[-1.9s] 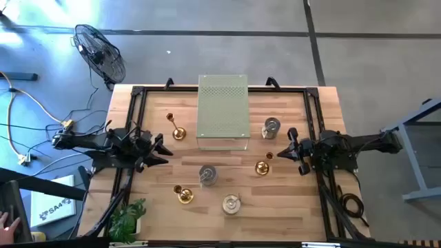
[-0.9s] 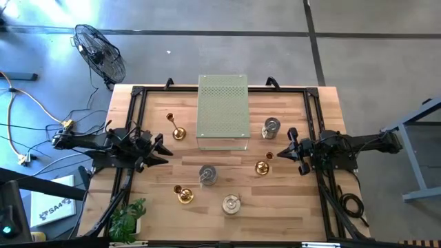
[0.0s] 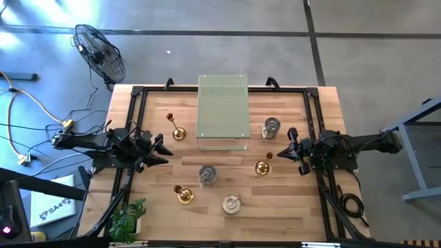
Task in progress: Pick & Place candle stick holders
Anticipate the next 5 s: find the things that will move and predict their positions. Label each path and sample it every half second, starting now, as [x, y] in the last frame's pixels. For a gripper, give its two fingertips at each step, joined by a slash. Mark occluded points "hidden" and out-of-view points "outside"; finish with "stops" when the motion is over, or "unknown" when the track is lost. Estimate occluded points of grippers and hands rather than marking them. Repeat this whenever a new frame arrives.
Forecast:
robot's left gripper: [173, 156]/[169, 163] [175, 149]/[173, 156] [175, 143]/[174, 150] [166, 128]/[164, 136] [143, 92]/[144, 100] [152, 91]/[155, 101] [148, 93]/[153, 102] [151, 103]/[156, 111] [151, 114]/[156, 121] [159, 118]/[162, 123] [161, 114]/[164, 118]
robot's right gripper: [277, 155]/[277, 155] [277, 155]/[277, 155] [277, 155]/[277, 155] [277, 155]/[277, 155] [277, 155]/[277, 155] [277, 155]/[277, 155] [277, 151]/[277, 151] [282, 137]/[282, 137] [297, 125]/[297, 125] [292, 121]/[292, 121] [291, 122]/[291, 122]

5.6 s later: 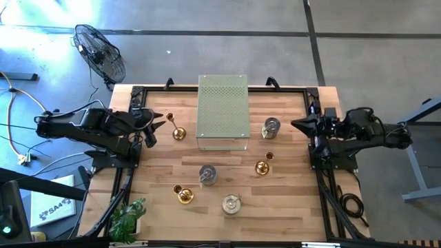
robot's left gripper: [164, 115]/[167, 121] [162, 112]/[168, 124] [159, 111]/[165, 125] [158, 114]/[164, 128] [160, 108]/[167, 122] [162, 108]/[168, 120] [168, 112]/[173, 123] [170, 111]/[175, 123] [172, 115]/[174, 121] [173, 118]/[174, 121] [173, 109]/[174, 113]

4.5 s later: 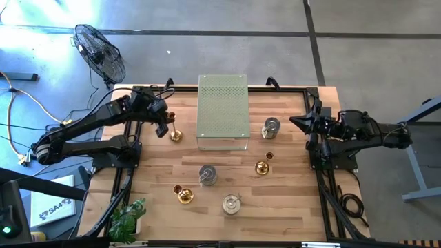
tall gold candlestick holder: [174, 129] [177, 120] [168, 97] [182, 74] [206, 70] [207, 72] [207, 73] stops
robot's left gripper: [173, 118]/[174, 121] [173, 109]/[174, 113] [164, 84]/[166, 89] [181, 59]/[183, 64] [202, 54]/[203, 58] [205, 56]/[206, 60] [206, 58]/[207, 62] stops
robot's right gripper: [288, 119]/[288, 118] [288, 119]/[288, 119] [288, 120]/[288, 120] [287, 121]/[287, 120] [285, 127]/[285, 127] [281, 129]/[281, 128] stops

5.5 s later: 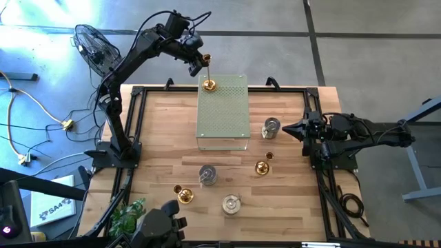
robot's left gripper: [206, 61]/[208, 65] [203, 65]/[205, 69] [190, 65]/[192, 70] [185, 73]/[186, 78] [187, 76]/[187, 80] [186, 81]/[187, 86] [186, 84]/[187, 89] [188, 93]/[189, 98] [188, 95]/[189, 100] [189, 101]/[189, 106] [190, 114]/[190, 120]
robot's right gripper: [281, 129]/[281, 129] [281, 130]/[281, 130] [281, 130]/[281, 130] [282, 125]/[282, 125] [282, 125]/[282, 125] [282, 124]/[283, 123] [282, 125]/[283, 122] [282, 126]/[284, 122] [281, 132]/[282, 127] [280, 135]/[282, 127] [280, 139]/[282, 125]

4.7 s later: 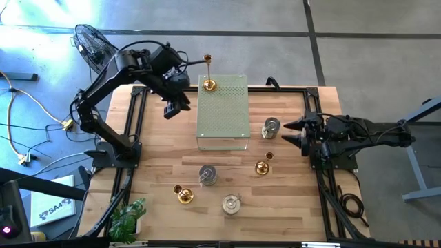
robot's left gripper: [190, 105]/[190, 110] [188, 118]/[187, 124] [170, 116]/[170, 123] [171, 121]/[170, 130] stops
robot's right gripper: [280, 137]/[282, 126] [280, 138]/[283, 123] [279, 135]/[287, 120] [275, 136]/[284, 124] [272, 139]/[281, 126] [272, 140]/[282, 129] [272, 137]/[282, 127] [271, 135]/[282, 124] [268, 137]/[278, 126] [265, 135]/[275, 125] [263, 136]/[271, 125]

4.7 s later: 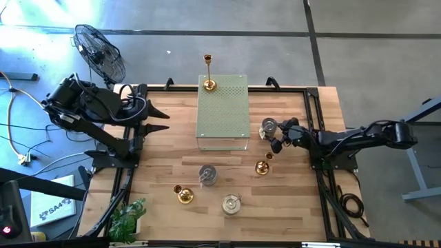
smoky glass candle holder: [268, 129] [265, 130] [265, 130] [264, 130] [263, 131] stops

